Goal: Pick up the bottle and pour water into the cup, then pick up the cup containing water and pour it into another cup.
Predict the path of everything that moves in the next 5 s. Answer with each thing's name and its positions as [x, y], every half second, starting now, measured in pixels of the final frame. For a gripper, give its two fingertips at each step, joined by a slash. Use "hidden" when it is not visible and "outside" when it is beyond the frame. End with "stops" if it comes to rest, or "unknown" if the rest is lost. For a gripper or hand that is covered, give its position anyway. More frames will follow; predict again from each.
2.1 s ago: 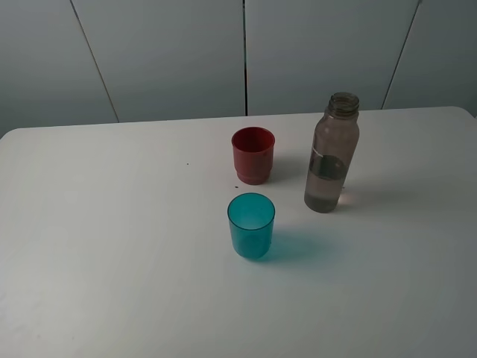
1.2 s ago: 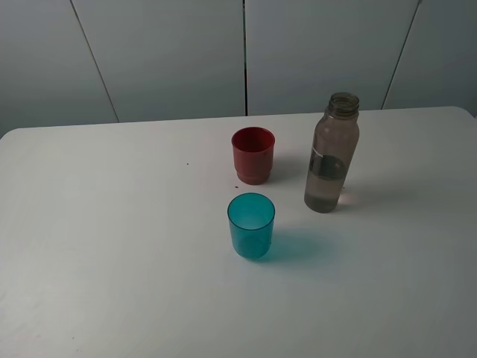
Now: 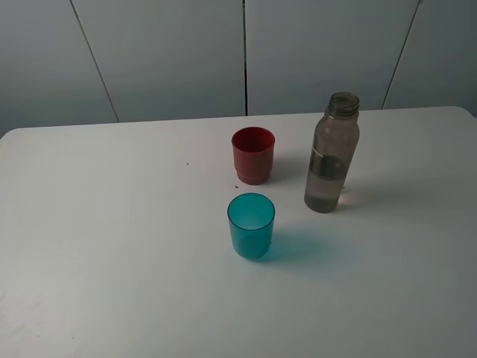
smoky transparent bottle: [332, 154] [332, 154] [332, 154] [332, 154] [332, 154] [332, 154] [329, 150] [329, 149] [337, 137] [343, 132] [340, 142]
black robot gripper: outside outside [354, 149]/[417, 133] [331, 161]/[386, 156] [312, 157]/[364, 155] [298, 151]/[347, 143] [299, 148]/[336, 140] [299, 148]/[333, 140] [306, 142]/[340, 126] [311, 145]/[344, 122] [312, 164]/[339, 133]

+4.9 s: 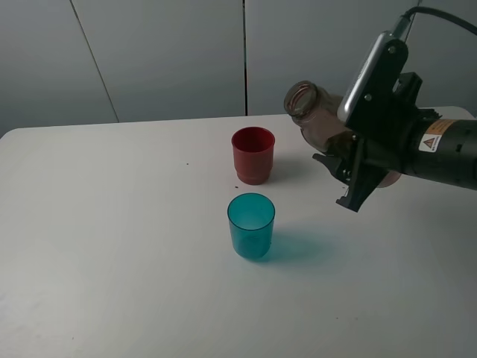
smoky transparent bottle: [344, 137] [332, 160] [329, 179] [329, 154] [331, 150] [330, 144] [329, 143] [328, 143] [328, 143] [327, 137] [326, 131]
black robot gripper: [314, 157]/[343, 130] [309, 186]/[329, 145] [309, 201]/[324, 158] [317, 177]/[325, 134] [320, 174]/[325, 127] [319, 168]/[322, 123] [321, 166]/[317, 122] [323, 165]/[315, 122] [324, 165]/[313, 122] [324, 160]/[307, 117] [324, 154]/[301, 112]

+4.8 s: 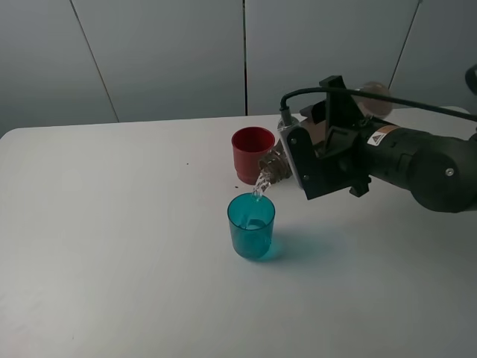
smoky transparent bottle: [326, 132] [325, 127] [326, 120] [326, 113] [326, 111] [326, 109] [326, 109] [326, 112] [325, 116] [325, 115] [348, 109]
black robot gripper: [325, 155]/[302, 113] [323, 151]/[299, 109] [324, 144]/[299, 102] [325, 138]/[298, 96] [325, 136]/[298, 94] [325, 135]/[298, 93] [325, 135]/[298, 93] [325, 137]/[297, 96] [324, 142]/[296, 99] [319, 140]/[314, 94] [329, 123]/[346, 95]

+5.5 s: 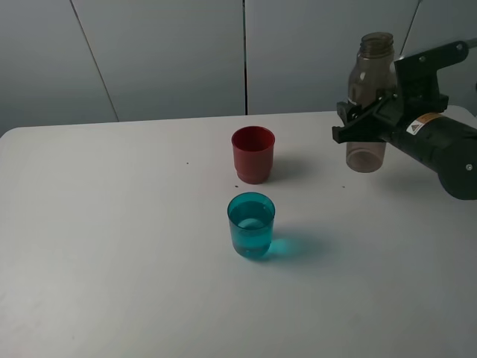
smoky transparent bottle: [370, 104] [369, 124] [369, 132] [366, 135] stops
black robot gripper: [339, 107]/[377, 96] [341, 122]/[378, 116] [341, 128]/[378, 125] [337, 128]/[382, 124] [348, 80]/[409, 75] [345, 69]/[410, 53] [324, 115]/[382, 85] [313, 192]/[361, 160] [295, 224]/[333, 185] [276, 257]/[304, 210] [268, 244]/[293, 197]

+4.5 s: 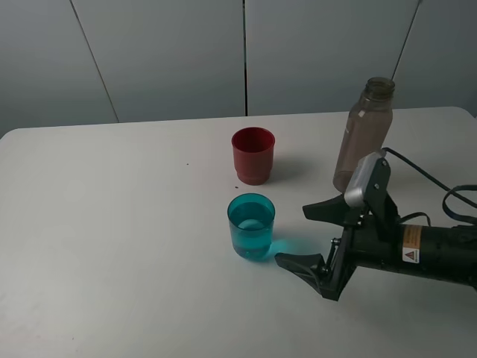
black robot gripper: [276, 258]/[303, 211] [268, 244]/[293, 196] [260, 236]/[282, 188] [255, 257]/[274, 211] [251, 253]/[269, 208] [249, 251]/[267, 207] [246, 247]/[265, 205] [242, 240]/[260, 200] [239, 240]/[258, 199] [236, 244]/[255, 202] [234, 245]/[255, 204]

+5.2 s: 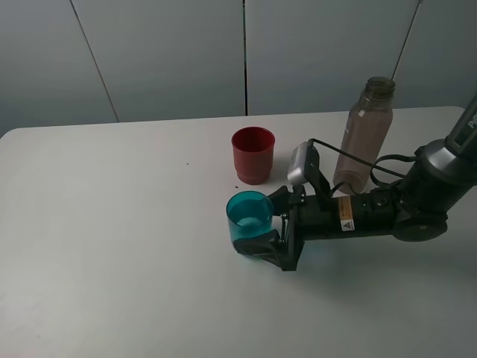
teal transparent cup: [250, 223] [251, 224] [250, 222] [249, 201] [250, 181] [243, 145] [242, 117] [253, 105] [263, 92] [271, 86] [274, 84]
black robot gripper: [234, 245]/[255, 204] [236, 242]/[256, 207] [236, 241]/[256, 205] [232, 218]/[256, 183] [230, 198]/[256, 163] [220, 156]/[256, 131] [218, 125]/[253, 104] [229, 114]/[261, 90] [241, 104]/[270, 76] [250, 98]/[274, 69] [256, 97]/[276, 67]

